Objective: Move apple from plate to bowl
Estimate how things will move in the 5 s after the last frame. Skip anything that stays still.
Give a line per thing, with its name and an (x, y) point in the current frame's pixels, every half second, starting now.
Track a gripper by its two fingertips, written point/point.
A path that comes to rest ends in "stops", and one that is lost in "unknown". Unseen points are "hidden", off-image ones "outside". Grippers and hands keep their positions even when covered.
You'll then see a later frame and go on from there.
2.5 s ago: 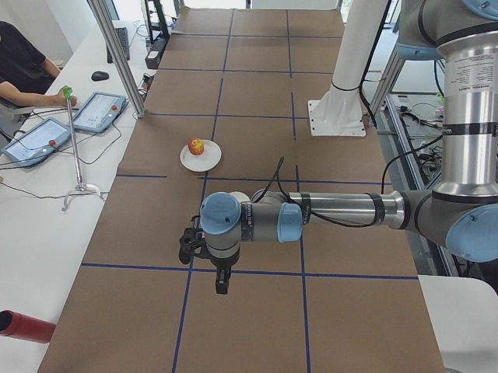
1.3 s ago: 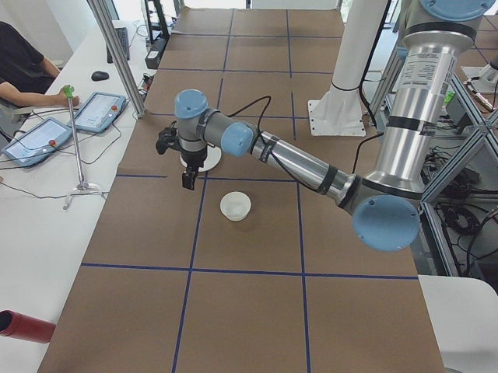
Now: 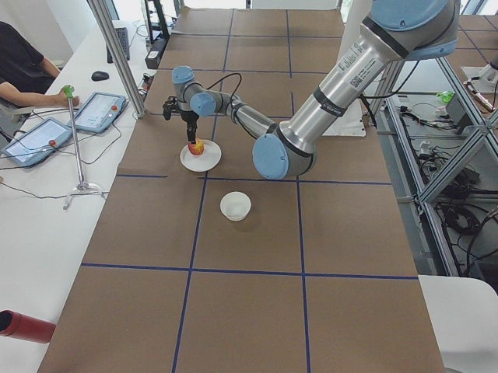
red and yellow apple: (196, 147) (196, 147) (196, 147) (196, 147) (196, 147) (196, 139) (202, 142) (212, 166) (221, 189) (226, 197) (230, 199)
robot's left gripper: (194, 144)/(195, 130) (195, 148)/(196, 135) (198, 152)/(199, 138) (199, 155)/(200, 141) (198, 154)/(199, 144) (192, 144)/(193, 134) (209, 148)/(210, 136) (233, 185)/(235, 171) (230, 205)/(231, 190) (226, 206)/(228, 192) (234, 209)/(234, 194)

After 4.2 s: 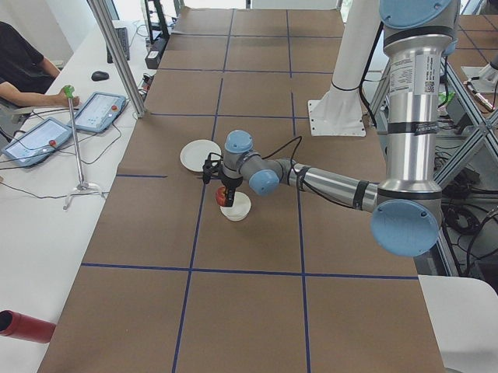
red and yellow apple: (224, 197) (227, 198) (232, 200) (238, 202) (239, 204) (238, 205) (238, 205) (238, 205) hidden hidden hidden
robot's left gripper: (227, 206)/(228, 191) (227, 207)/(229, 193) (238, 210)/(238, 195) (242, 210)/(242, 196) (242, 212)/(242, 193) (242, 203)/(242, 183) (222, 200)/(229, 180) (206, 216)/(218, 197) (212, 254)/(220, 229) (232, 284)/(237, 255) (234, 287)/(238, 257)

